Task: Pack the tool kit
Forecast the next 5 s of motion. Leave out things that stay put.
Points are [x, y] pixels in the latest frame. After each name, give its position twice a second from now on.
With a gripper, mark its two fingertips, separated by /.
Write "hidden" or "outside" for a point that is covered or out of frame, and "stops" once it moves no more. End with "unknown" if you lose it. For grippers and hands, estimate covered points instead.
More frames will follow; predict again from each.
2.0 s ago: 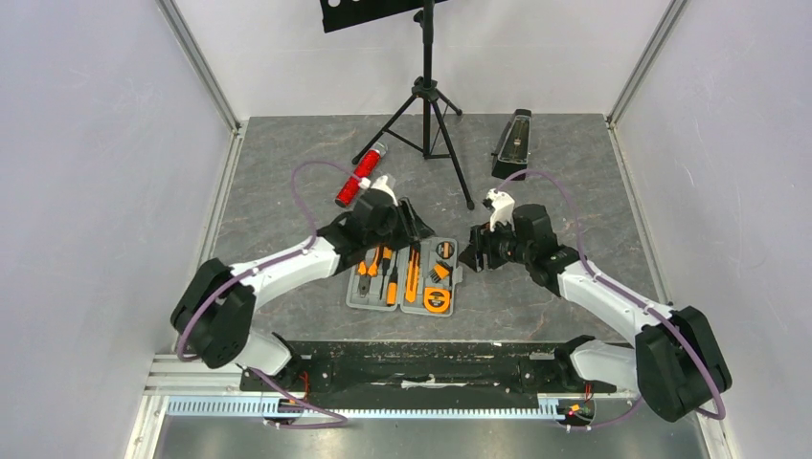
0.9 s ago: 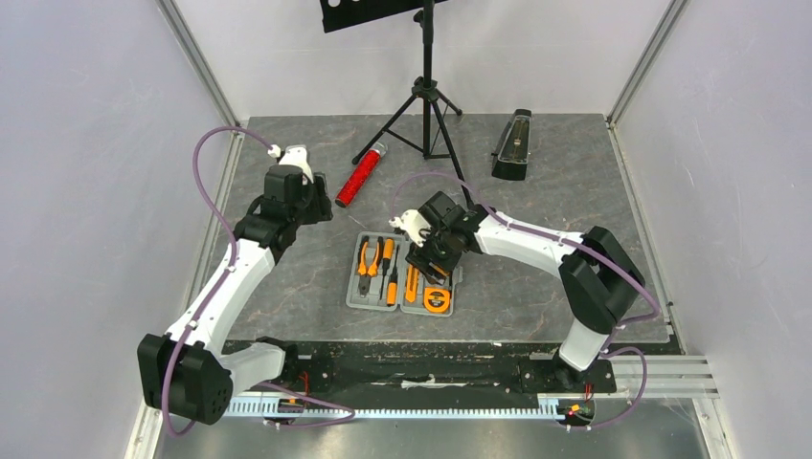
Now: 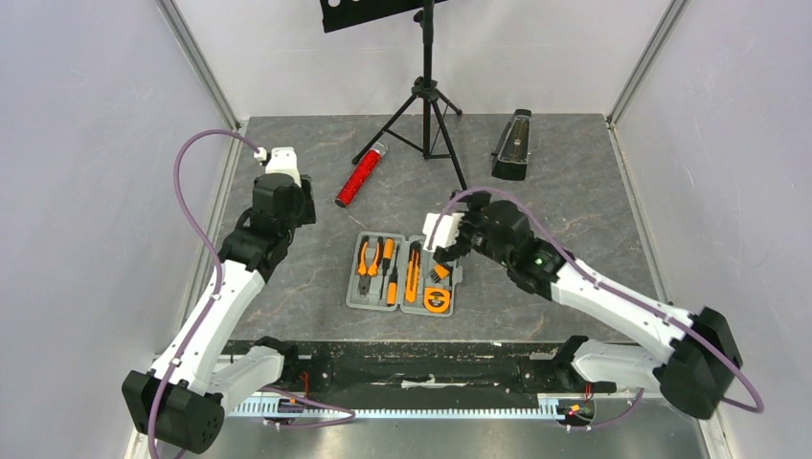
hex key set in orange holder: [439, 273] hidden hidden hidden hidden hidden hidden hidden [466, 233] [447, 227] [440, 225]
robot's left gripper: [282, 202]/[306, 201] [277, 205]/[301, 204] [276, 206]/[300, 205] [275, 206]/[299, 205] [275, 206]/[299, 205] [274, 206]/[298, 205] [276, 206]/[299, 206] [281, 207]/[305, 207] [366, 210]/[381, 215] [422, 224]/[433, 233] [434, 227]/[441, 233]
robot's right gripper: [443, 230]/[453, 192] [450, 264]/[439, 233] [445, 284]/[432, 263] [444, 284]/[432, 266] [443, 282]/[435, 270] [428, 264]/[424, 251] [478, 239]/[488, 232] [496, 262]/[508, 259] [463, 227]/[475, 227] [440, 214]/[449, 217] [437, 215]/[446, 218]

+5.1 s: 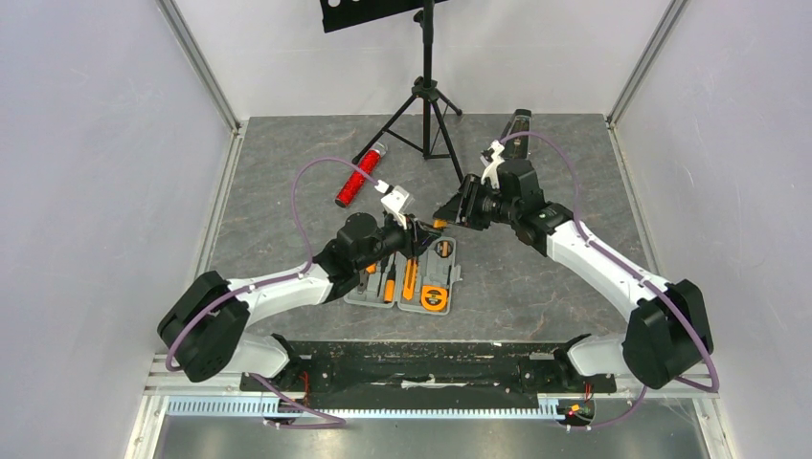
grey open tool case with orange tools: [400, 271] [400, 271] [400, 271] [400, 271] [400, 271] [400, 271] [400, 271] [406, 272] [426, 273] [434, 274] [434, 274]
hex key set in orange holder: [439, 224] [440, 222] [437, 216] [430, 199] [431, 201] [432, 205] [437, 226] [448, 255] [468, 268] [476, 266] hidden
robot's left gripper: [434, 227]/[440, 232] [441, 227]/[441, 227] [431, 216]/[431, 216] [426, 202]/[426, 202] [429, 205]/[429, 205] [427, 205]/[427, 206] [370, 215]/[391, 212] [351, 265]/[373, 260] [377, 278]/[396, 273] [353, 244]/[374, 241] [306, 217]/[331, 215]
robot's right gripper: [436, 215]/[445, 218] [438, 219]/[446, 222] [442, 211]/[453, 211] [440, 208]/[444, 199] [438, 207]/[439, 200] [436, 203]/[436, 203] [443, 212]/[443, 212] [439, 261]/[439, 261] [463, 255]/[463, 255] [474, 256]/[474, 256] [469, 266]/[475, 261]

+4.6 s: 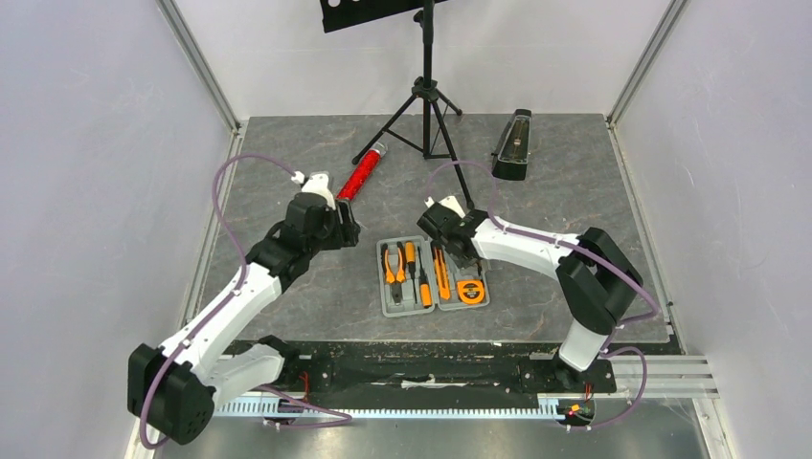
robot's left gripper: [334, 229]/[358, 227] [304, 217]/[329, 215] [309, 219]/[334, 218] [358, 252]/[379, 252] [368, 264]/[386, 263] [371, 264]/[389, 263] [375, 248]/[394, 247] [376, 253]/[394, 253] stops
robot's right gripper: [475, 256]/[475, 256] [464, 269]/[475, 262] [458, 252]/[466, 247] [459, 259]/[465, 256] [467, 257]/[467, 257] [462, 255]/[470, 252] [468, 262]/[471, 261] stops

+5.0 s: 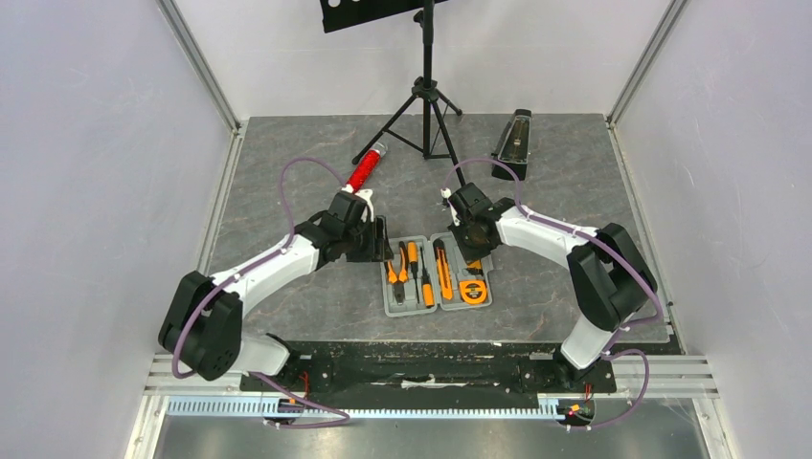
robot's left gripper: [374, 256]/[392, 256] [357, 219]/[376, 222] [317, 210]/[338, 212] stops

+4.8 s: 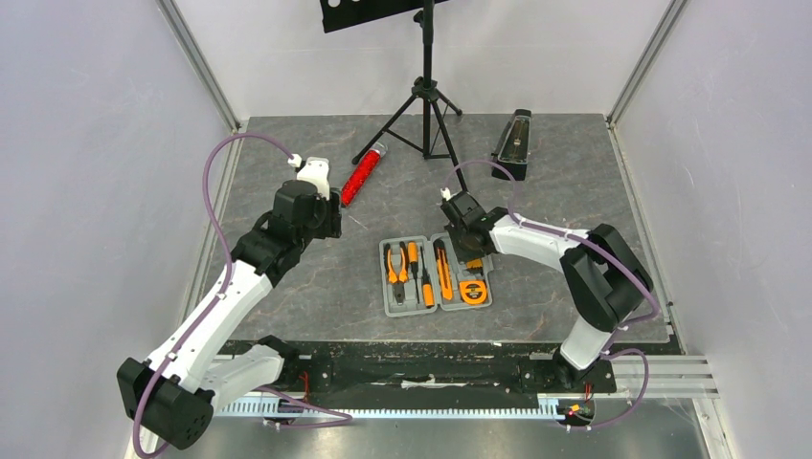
robot's right gripper: [466, 263]/[466, 263] [464, 257]/[464, 257] [474, 261]/[478, 260] [477, 258]/[484, 256] [477, 249]/[484, 246] [466, 258]/[470, 257] [469, 261]/[471, 261] [470, 264]/[471, 264] [470, 267]/[470, 267] [468, 267]/[468, 267] [463, 260]/[463, 260]

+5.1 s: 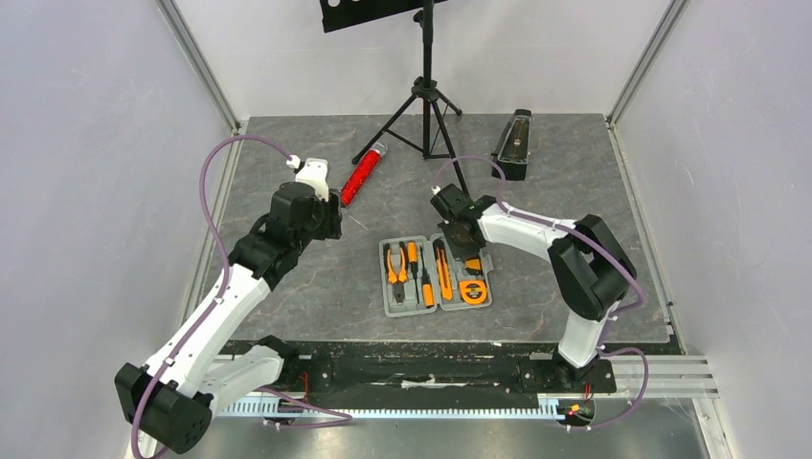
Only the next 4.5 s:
grey open tool case with orange tools: [436, 274] [435, 274] [434, 274] [434, 274] [434, 274] [423, 272] [413, 269] stops
hex key set in orange holder: [475, 268] [473, 268] [471, 268] hidden hidden hidden hidden hidden hidden [507, 270]
robot's left gripper: [317, 212]/[340, 215] [341, 220]/[363, 223] [373, 249]/[393, 251] [371, 255]/[389, 256] [376, 256]/[386, 256] [369, 252]/[377, 252] [353, 252]/[364, 251] [341, 228]/[361, 227] [316, 202]/[339, 203] [334, 239]/[354, 239]
robot's right gripper: [462, 258]/[462, 257] [476, 250]/[486, 247] [463, 261]/[473, 255] [464, 267]/[473, 259] [461, 270]/[468, 262] [457, 266]/[457, 266] [457, 239]/[457, 239] [500, 263]/[500, 263] [477, 251]/[490, 242] [447, 246]/[453, 241]

